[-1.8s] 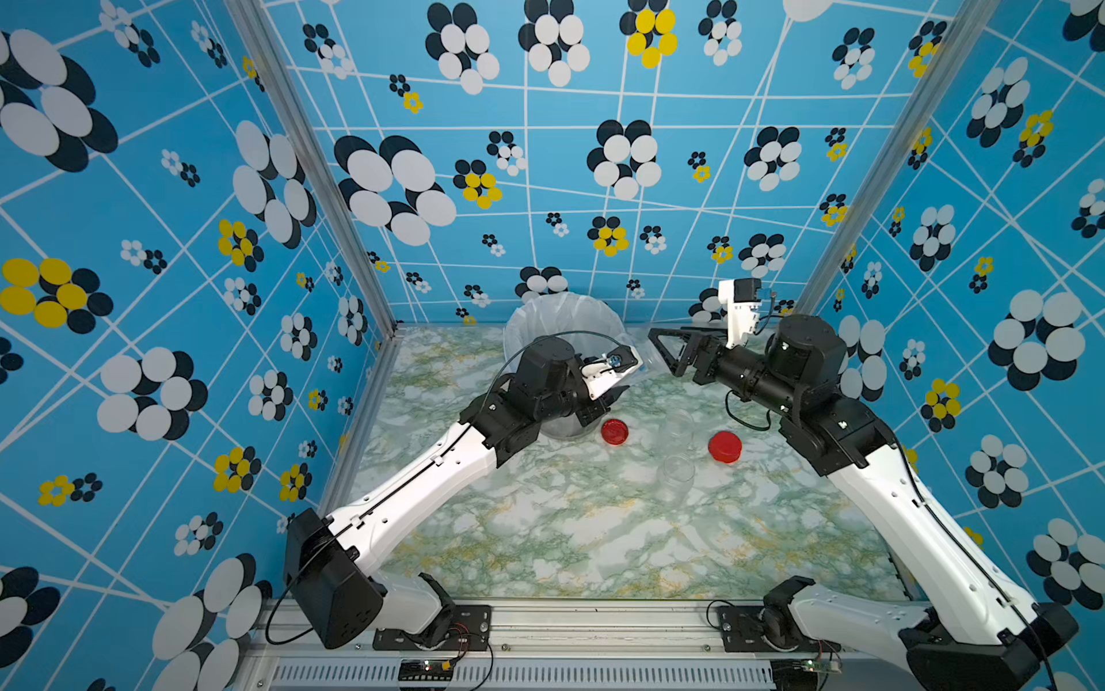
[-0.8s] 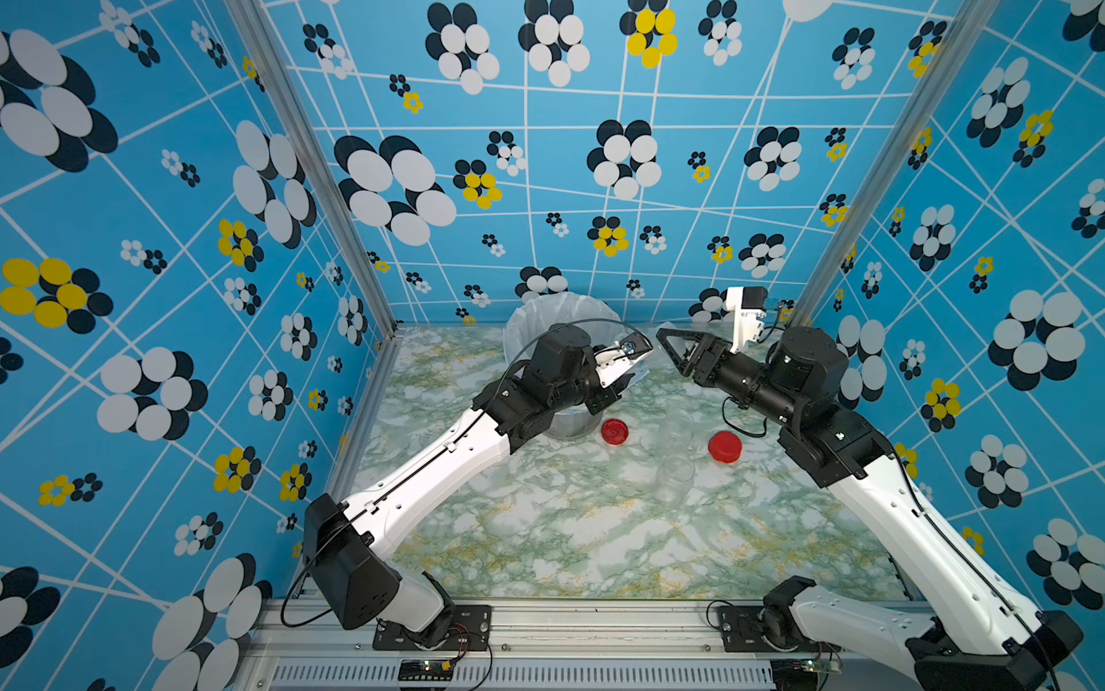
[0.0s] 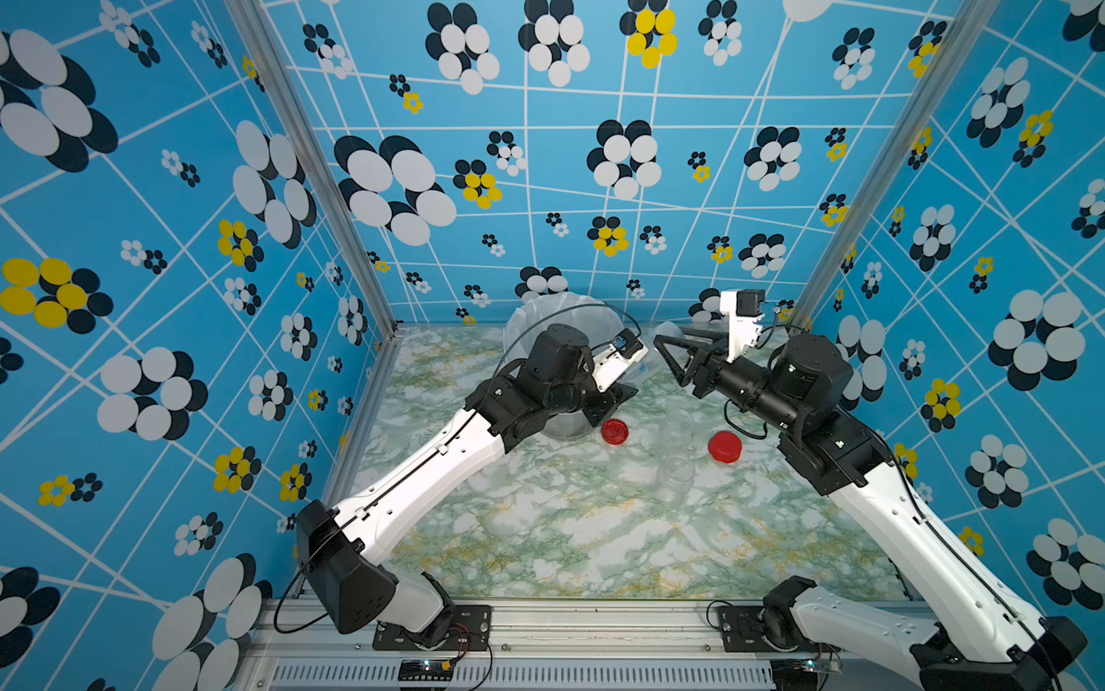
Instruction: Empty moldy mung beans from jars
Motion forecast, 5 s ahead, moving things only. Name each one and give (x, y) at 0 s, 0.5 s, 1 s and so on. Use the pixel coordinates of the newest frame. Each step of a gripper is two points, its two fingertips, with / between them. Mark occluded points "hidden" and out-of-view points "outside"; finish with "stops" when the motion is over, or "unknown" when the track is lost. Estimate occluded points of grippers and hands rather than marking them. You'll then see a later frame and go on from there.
clear plastic jar: (625, 365) (624, 349) (619, 334) (608, 332) (598, 328) (588, 325) (576, 313) (546, 320) (540, 322) (549, 321) (549, 323)
robot's left gripper: (625, 376)/(636, 391) (604, 365)/(616, 380) (601, 356)/(613, 371) (587, 354)/(601, 369) (571, 355)/(585, 368) (561, 353)/(575, 365) (545, 330)/(560, 342) (517, 337)/(527, 353) (519, 326)/(520, 344) (532, 313)/(529, 332) (531, 305)/(526, 324)
robot's right gripper: (657, 339)/(675, 332) (653, 345)/(668, 329) (698, 334)/(723, 331) (713, 390)/(737, 394) (716, 404)/(737, 412) (713, 388)/(751, 403) (722, 375)/(761, 391) stops

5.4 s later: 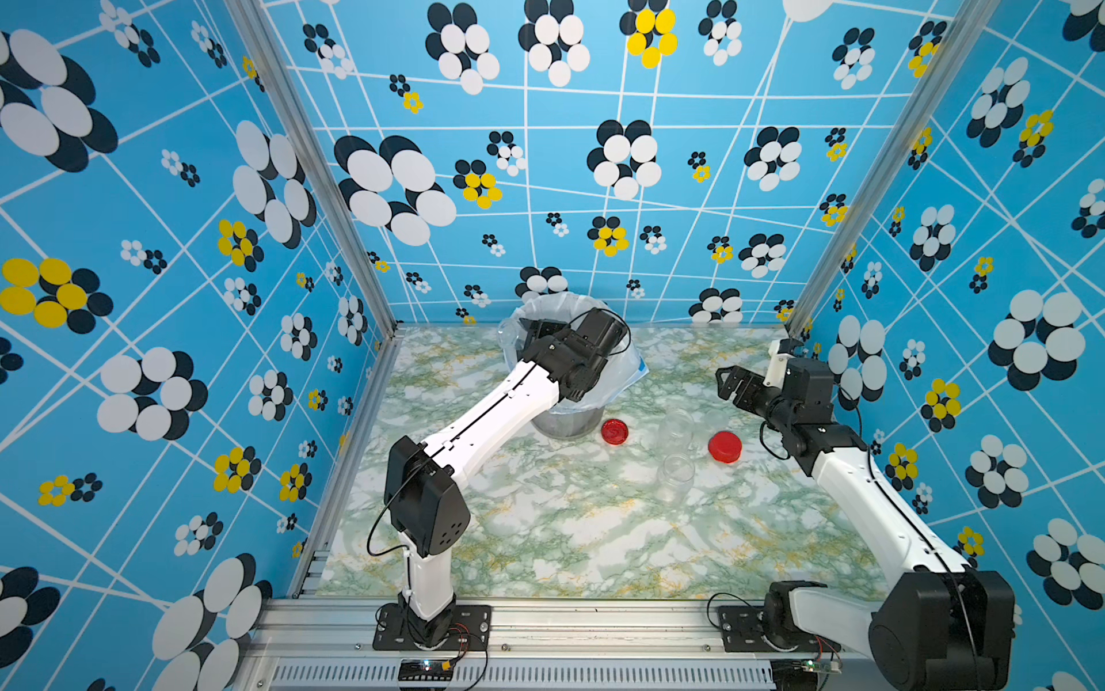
robot's left gripper: (523, 320)/(518, 339) (525, 323)/(519, 342) (526, 324)/(520, 350) (525, 328)/(521, 353) (519, 325)/(522, 355) (509, 339)/(524, 364) (511, 352)/(527, 375) (511, 317)/(511, 348) (527, 309)/(523, 332) (518, 318)/(517, 343) (516, 329)/(518, 355)

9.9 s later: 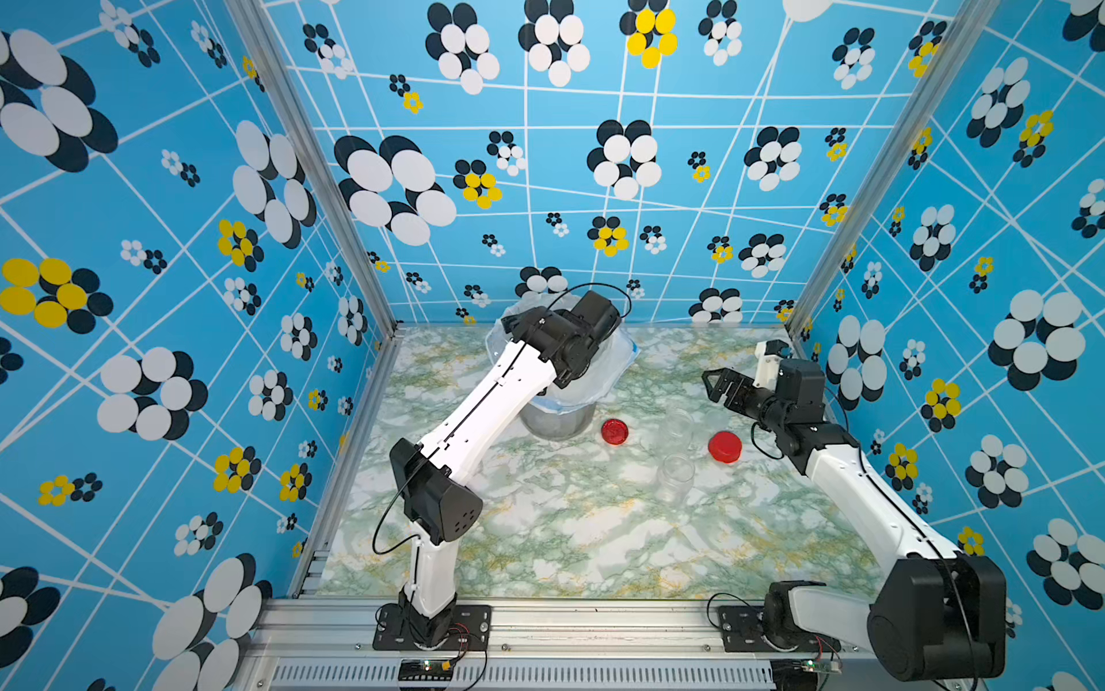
clear plastic jar: (525, 318) (537, 320) (544, 311) (542, 318) (542, 317) (544, 318) (555, 297) (568, 315) (596, 357) (635, 393) (673, 428)
red jar lid: (615, 430) (615, 430) (615, 430) (615, 430) (615, 430) (615, 430) (615, 430) (615, 430) (619, 428) (627, 424) (635, 420)
robot's left gripper: (506, 321)/(515, 347) (516, 313)/(511, 340) (523, 304)/(517, 331) (522, 313)/(514, 342) (523, 309)/(517, 339) (524, 312)/(520, 338) (521, 298)/(521, 323) (510, 326)/(534, 346) (553, 372)/(582, 394) (577, 383)/(606, 408) (504, 377)/(551, 400)
robot's right gripper: (704, 375)/(737, 388) (705, 374)/(738, 387) (705, 374)/(738, 387) (705, 374)/(738, 387) (705, 374)/(738, 387) (705, 374)/(738, 387) (704, 374)/(737, 387) (667, 370)/(701, 365) (630, 379)/(650, 362) (610, 372)/(632, 356) (697, 356)/(747, 351)

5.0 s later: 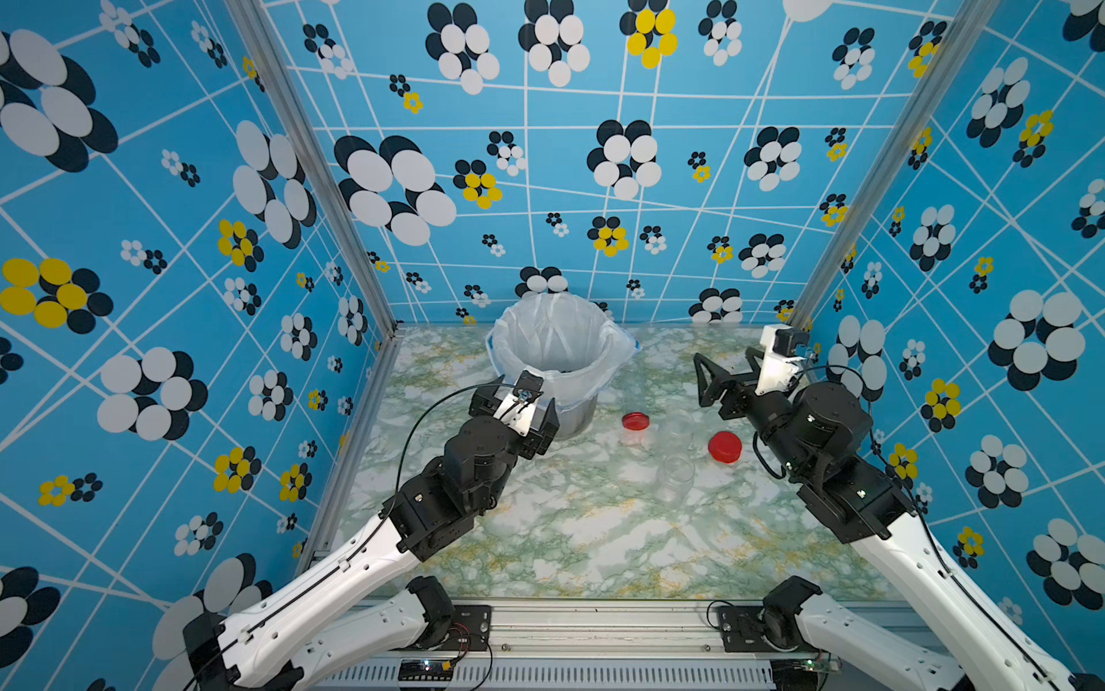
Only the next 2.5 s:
red jar lid: (635, 420) (641, 428) (635, 442) stops
robot's left gripper: (504, 377)/(551, 400) (411, 409)/(461, 405) (414, 414)/(461, 409) (436, 397)/(481, 397) (442, 389)/(490, 393) (448, 431)/(490, 434)
robot's right gripper: (697, 356)/(747, 351) (759, 405)/(808, 417) (737, 407)/(782, 415) (724, 421)/(766, 427) stops

